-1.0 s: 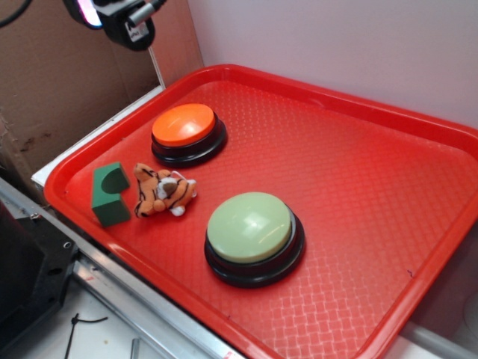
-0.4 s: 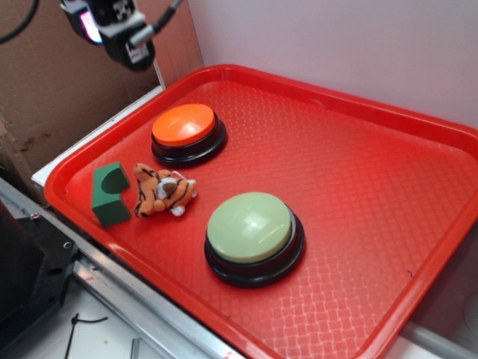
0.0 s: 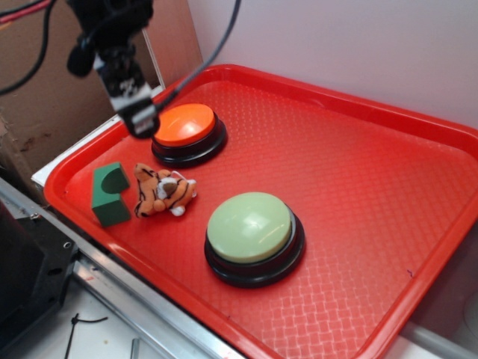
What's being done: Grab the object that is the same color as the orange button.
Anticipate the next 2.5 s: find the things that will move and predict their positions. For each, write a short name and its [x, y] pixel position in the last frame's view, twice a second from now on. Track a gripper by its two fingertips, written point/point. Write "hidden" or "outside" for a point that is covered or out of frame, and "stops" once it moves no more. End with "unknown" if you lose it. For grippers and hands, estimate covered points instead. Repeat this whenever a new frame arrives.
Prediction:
orange plush tiger: [163, 191] [162, 194] [160, 196] [161, 195] [158, 173] [178, 103]
robot's right gripper: [131, 92]/[153, 121] [146, 137]/[159, 173] [156, 174]/[172, 212] [164, 187]/[178, 218] [161, 170]/[177, 191] [188, 89]/[210, 101]

